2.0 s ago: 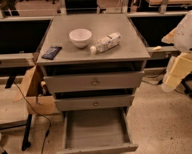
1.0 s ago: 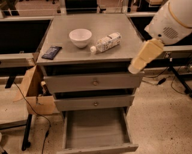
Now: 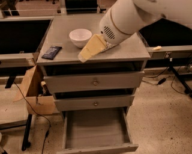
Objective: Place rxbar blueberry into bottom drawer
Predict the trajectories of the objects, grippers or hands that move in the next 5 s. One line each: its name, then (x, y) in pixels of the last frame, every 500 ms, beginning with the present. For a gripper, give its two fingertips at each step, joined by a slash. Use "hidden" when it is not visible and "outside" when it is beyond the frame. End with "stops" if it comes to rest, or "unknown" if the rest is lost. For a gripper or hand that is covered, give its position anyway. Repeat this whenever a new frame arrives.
yellow-fingered robot gripper: (82, 60)/(87, 54) (75, 57)/(80, 51) (61, 51)/(67, 46) (43, 45)/(49, 40) (28, 46)/(35, 41) (26, 50)/(31, 45) (27, 55)/(32, 49) (30, 56)/(35, 50) (33, 57)/(37, 51) (35, 58)/(40, 52) (38, 59)/(44, 52)

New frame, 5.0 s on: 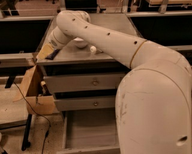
dark blue rxbar blueberry: (52, 53) (52, 53) (52, 53) (52, 53) (52, 53) (52, 53) (51, 54) (52, 57) (56, 60) (61, 63) (68, 72)
yellow-fingered robot gripper: (38, 59)/(44, 52) (42, 59)/(46, 53) (44, 59)/(48, 53) (44, 59)/(48, 53) (44, 58)/(48, 53) (45, 58)/(47, 54) (46, 57)/(47, 55) (48, 58)/(48, 56) (52, 57)/(52, 56) (57, 56)/(58, 55) (64, 64)/(65, 63)

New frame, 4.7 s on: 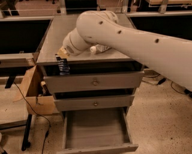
dark blue rxbar blueberry: (63, 64) (71, 77) (78, 89) (86, 99) (92, 106) (91, 108) (90, 112) (88, 121) (86, 129) (86, 133) (86, 133)
yellow-fingered robot gripper: (59, 56)/(59, 54) (66, 68)/(67, 67) (74, 81)/(75, 79) (82, 91)/(82, 90) (88, 99)/(89, 97) (88, 101)/(89, 99) (86, 106)/(87, 104) (84, 115)/(85, 114) (83, 124)/(83, 122) (83, 128)/(84, 126) (83, 129)/(84, 127)

